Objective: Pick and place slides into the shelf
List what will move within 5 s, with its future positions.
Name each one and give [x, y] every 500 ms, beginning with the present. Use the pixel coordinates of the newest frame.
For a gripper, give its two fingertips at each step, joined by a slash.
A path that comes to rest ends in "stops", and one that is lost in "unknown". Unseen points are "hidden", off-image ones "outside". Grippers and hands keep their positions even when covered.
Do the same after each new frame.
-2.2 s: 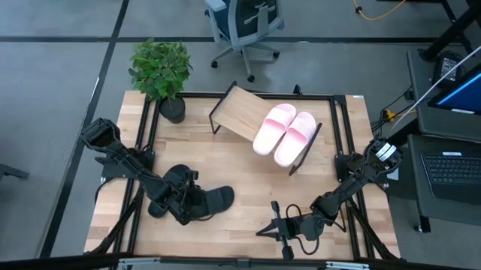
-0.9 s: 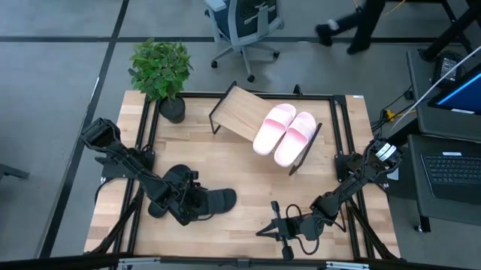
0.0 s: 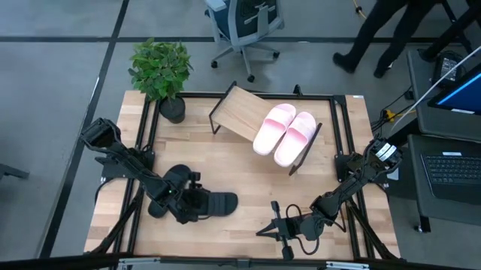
black slide sandal: [209, 203] [210, 205] [210, 205] [210, 205] [212, 199] [216, 189] [220, 170] [225, 143] [231, 126] [236, 113] [243, 104]
blue and grey office chair: [244, 29] [244, 29] [244, 29] [244, 29] [244, 29] [244, 29] [245, 29] [253, 29] [280, 28] [315, 28] [333, 27]
robot's left gripper: [210, 193]/[210, 198] [211, 195]/[210, 200] [212, 194]/[211, 199] [212, 195]/[212, 196] [209, 186]/[209, 186] [214, 178]/[214, 178] [215, 156]/[215, 156] [220, 130]/[220, 130] [225, 113]/[225, 113] [232, 101]/[232, 101] [241, 91]/[241, 91]
robot's right gripper: [256, 235]/[256, 234] [256, 235]/[256, 234] [256, 235]/[256, 234] [256, 235]/[256, 234] [256, 235]/[256, 234] [256, 235]/[256, 234] [256, 235]/[256, 234] [256, 234]/[256, 234] [245, 205]/[245, 205] [257, 193]/[257, 193] [274, 188]/[274, 187]

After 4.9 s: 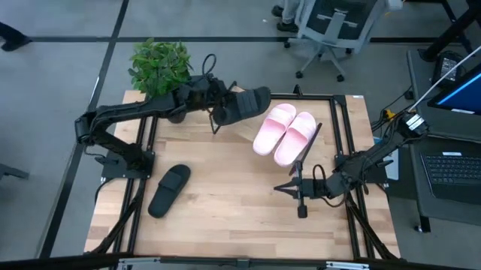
black slide sandal: [241, 106] [251, 97] [252, 102] [252, 106] [252, 110] [252, 114] [255, 117] stops
pink slide sandal: [295, 139] [295, 139] [295, 139] [296, 139] [296, 139] [297, 140] [300, 144] stops
blue and grey office chair: [336, 27] [321, 29] [275, 26] [234, 26] [192, 26] [149, 33] [100, 67] [60, 94] hidden hidden hidden
robot's left gripper: [238, 94]/[238, 94] [245, 86]/[245, 86] [246, 92]/[246, 92] [244, 95]/[244, 95] [245, 99]/[245, 99] [247, 104]/[247, 104] [250, 108]/[250, 108] [251, 108]/[252, 109] [250, 108]/[254, 112] [247, 105]/[251, 112] [240, 107]/[241, 109]

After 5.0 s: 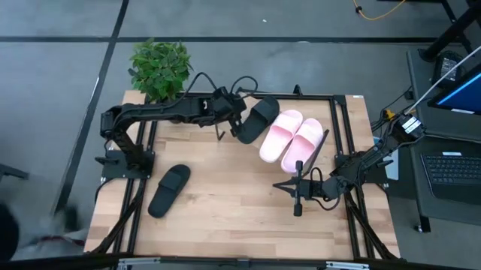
robot's left gripper: [240, 107]/[241, 109] [235, 104]/[235, 104] [238, 108]/[238, 108] [237, 106]/[237, 106] [239, 107]/[239, 107] [242, 110]/[242, 110] [246, 118]/[246, 118] [250, 126]/[250, 126] [246, 117]/[246, 117] [234, 115]/[234, 115] [210, 132]/[210, 132]
robot's right gripper: [273, 185]/[273, 185] [276, 198]/[276, 198] [295, 208]/[295, 208] [308, 194]/[308, 194] [304, 184]/[304, 184] [300, 176]/[300, 176] stops

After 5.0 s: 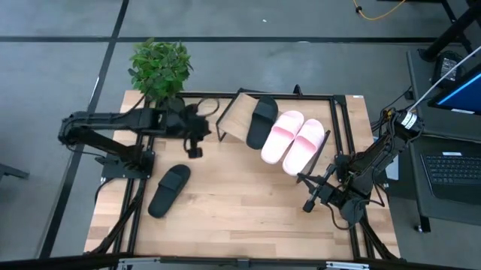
robot's left gripper: [210, 132]/[210, 132] [188, 162]/[188, 162] [177, 175]/[177, 175] [167, 191]/[167, 191] [165, 188]/[165, 188] [165, 186]/[165, 190] [167, 184]/[167, 190] [168, 183]/[167, 190] [167, 181]/[167, 187] [169, 178]/[169, 184] [171, 179]/[171, 182]

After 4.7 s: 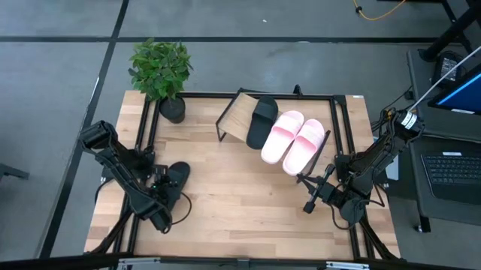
black slide sandal: [171, 189] [171, 188] [176, 181] [186, 163] [197, 146] [210, 132] [224, 120] [232, 114] [236, 112] [240, 111] [242, 111]
robot's left gripper: [170, 178]/[170, 183] [171, 180]/[171, 181] [173, 176]/[173, 176] [179, 168]/[179, 168] [191, 139]/[191, 139] [220, 121]/[220, 121] [225, 103]/[225, 103] [233, 101]/[233, 101] [236, 95]/[236, 95] [237, 98]/[237, 98] [239, 101]/[239, 102]
robot's right gripper: [297, 175]/[297, 175] [297, 175]/[297, 175] [297, 175]/[297, 175] [297, 175]/[297, 175] [297, 175]/[297, 174] [294, 172]/[294, 172] [294, 172]/[294, 172] [289, 185]/[289, 185] stops

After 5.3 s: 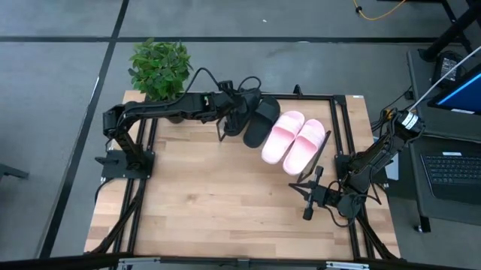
robot's left gripper: [239, 102]/[240, 103] [238, 97]/[238, 102] [239, 98]/[238, 105] [240, 100]/[239, 107] [247, 120]/[247, 120] [247, 124]/[247, 124] [242, 124]/[242, 124] [243, 127]/[243, 127] [241, 128]/[241, 128] [246, 131]/[246, 131] [246, 126]/[246, 126]

